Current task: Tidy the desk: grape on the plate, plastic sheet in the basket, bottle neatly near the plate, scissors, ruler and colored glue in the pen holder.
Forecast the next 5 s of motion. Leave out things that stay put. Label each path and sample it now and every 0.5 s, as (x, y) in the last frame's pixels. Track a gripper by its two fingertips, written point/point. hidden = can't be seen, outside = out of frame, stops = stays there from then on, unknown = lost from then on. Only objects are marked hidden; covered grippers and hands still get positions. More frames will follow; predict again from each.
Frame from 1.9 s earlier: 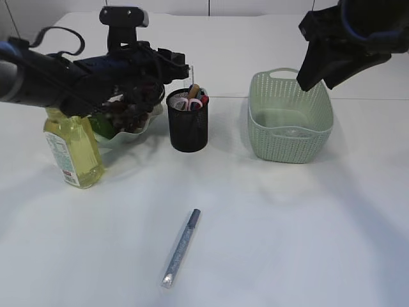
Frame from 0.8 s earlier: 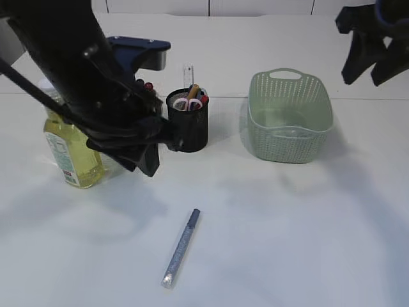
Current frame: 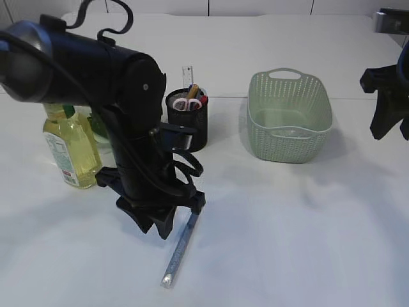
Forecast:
silver glitter glue pen: (181, 248) (181, 248) (181, 248) (181, 248) (181, 248) (172, 254) (169, 192) (162, 91) (161, 21) (177, 44) (178, 51)
robot's left gripper: (150, 226)/(166, 231) (173, 233)/(190, 240) (173, 243)/(189, 249) (174, 245)/(190, 252) (176, 247)/(189, 253) (169, 253)/(171, 255) (168, 197)/(170, 198) (156, 76)/(158, 76) (164, 19)/(166, 19) (180, 55)/(182, 55) (184, 56)/(186, 56)
robot's right gripper: (377, 134)/(403, 134) (376, 133)/(402, 134) (370, 133)/(397, 134) (368, 133)/(394, 134) (367, 133)/(393, 134) (367, 133)/(393, 133) (367, 133)/(392, 133) (364, 133)/(389, 133) stops

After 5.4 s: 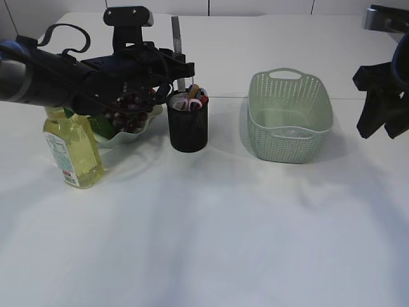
silver glitter glue pen: (178, 57) (180, 78) (181, 100) (182, 117) stops
robot's left gripper: (181, 60)/(183, 60) (177, 63)/(186, 63) (164, 61)/(178, 62) (143, 56)/(162, 60) (32, 6)/(56, 9) outside outside stops
robot's right gripper: (363, 132)/(388, 133) (363, 132)/(388, 133) (363, 130)/(388, 130) (361, 116)/(393, 116) (360, 103)/(392, 105) (383, 61)/outside outside outside outside stops

